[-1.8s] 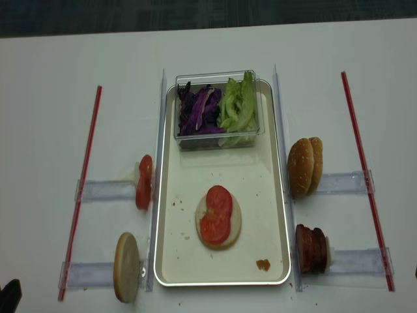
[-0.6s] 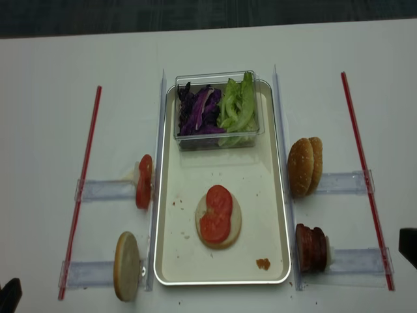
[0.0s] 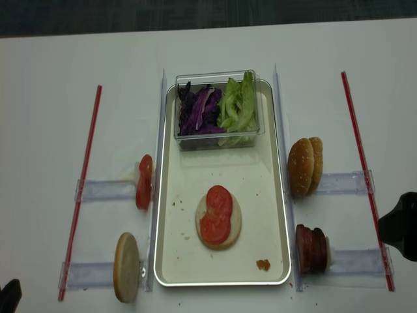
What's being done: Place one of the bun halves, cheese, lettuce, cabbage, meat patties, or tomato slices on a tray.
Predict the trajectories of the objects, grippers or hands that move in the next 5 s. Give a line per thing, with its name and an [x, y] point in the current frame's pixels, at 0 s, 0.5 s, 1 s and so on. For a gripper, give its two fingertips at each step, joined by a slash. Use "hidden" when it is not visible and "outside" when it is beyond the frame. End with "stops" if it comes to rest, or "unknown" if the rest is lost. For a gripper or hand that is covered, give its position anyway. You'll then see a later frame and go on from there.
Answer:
right gripper: [379, 239]/[382, 224] [363, 241]/[366, 227] [322, 269]/[331, 264] [309, 258]/[324, 255] [296, 247]/[317, 246] [285, 241]/[311, 241] [285, 251]/[314, 251] [284, 252]/[312, 252] [285, 252]/[311, 252] [294, 251]/[309, 251] [298, 251]/[308, 251]

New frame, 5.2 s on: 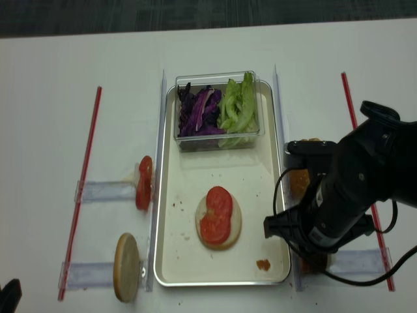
round pink meat slice: [303, 248] [304, 249] [292, 236] [270, 223] [245, 212] [210, 213] [208, 204] [207, 209] [208, 210] [209, 209] [212, 211]
right gripper: [298, 252]/[308, 252] [300, 252]/[309, 252] [289, 237]/[298, 237] [269, 227]/[278, 226] [244, 216]/[253, 214] [210, 218]/[218, 217] [208, 208]/[215, 210] [207, 210]/[213, 214] [208, 211]/[214, 215] [210, 211]/[216, 215] [209, 212]/[228, 218]

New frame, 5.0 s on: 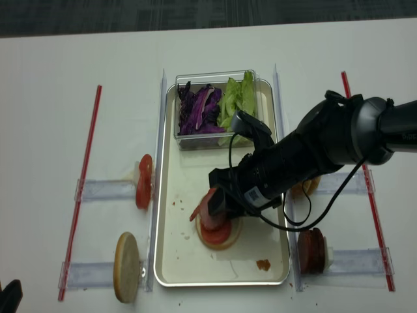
right gripper: [209, 213]/[227, 218] [211, 210]/[230, 215] [221, 210]/[240, 213] [232, 199]/[251, 199] [250, 175]/[271, 172] [263, 159]/[286, 154] [271, 148]/[295, 144] [305, 118]/[330, 117] [345, 94]/[370, 95] [366, 93]/[392, 92] [393, 137]/[408, 137]

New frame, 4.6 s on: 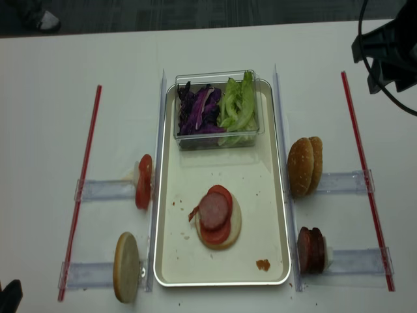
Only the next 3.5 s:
right gripper: [372, 93]/[398, 91] [401, 154]/[411, 155] outside outside outside outside outside outside

